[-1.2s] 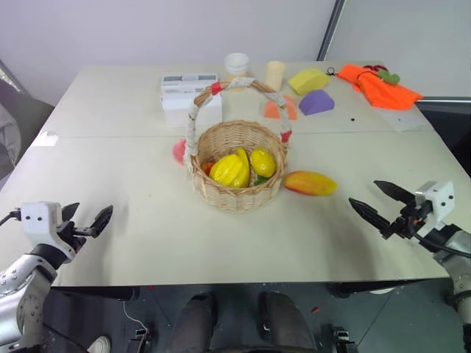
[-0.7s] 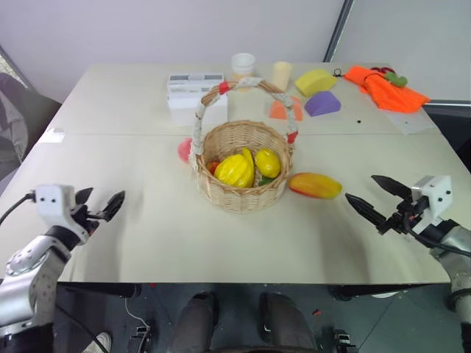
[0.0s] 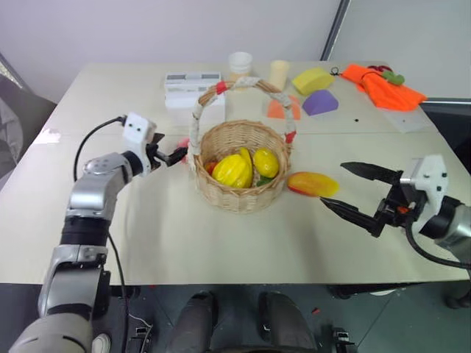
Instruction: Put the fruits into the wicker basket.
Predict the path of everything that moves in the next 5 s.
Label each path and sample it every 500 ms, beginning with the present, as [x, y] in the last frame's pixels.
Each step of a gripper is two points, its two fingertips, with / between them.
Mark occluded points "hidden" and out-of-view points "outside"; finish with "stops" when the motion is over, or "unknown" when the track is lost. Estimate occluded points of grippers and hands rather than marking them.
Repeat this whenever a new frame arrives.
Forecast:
pink peach: [188, 151] [187, 148] [189, 146] [220, 140] [250, 154] [259, 172] [259, 179] [259, 178] [256, 177] [254, 172] [278, 162]
yellow-red mango: [313, 184] [313, 184] [316, 185] [322, 187] [315, 185] [313, 183] [311, 177] [260, 153] [235, 145] [227, 141] [261, 133]
wicker basket: [241, 157] [241, 157] [246, 158] [253, 158] [244, 157] [239, 157] [241, 157] [240, 157] [236, 156] [237, 150] [270, 136]
left gripper: [165, 135]/[188, 149] [179, 136]/[191, 153] [181, 133]/[197, 147] [209, 123]/[230, 141] [226, 139]/[243, 166] [216, 159]/[230, 193] [192, 163]/[210, 191] [185, 156]/[204, 183] [187, 157]/[207, 184] [189, 157]/[209, 184] [192, 155]/[212, 182]
right gripper: [340, 165]/[319, 197] [322, 164]/[303, 199] [322, 156]/[302, 194] [325, 162]/[305, 193] [319, 170]/[301, 196] [315, 171]/[301, 195] [313, 167]/[299, 187] [266, 144]/[247, 166] [265, 137]/[243, 158] [295, 132]/[276, 149] [315, 123]/[308, 126]

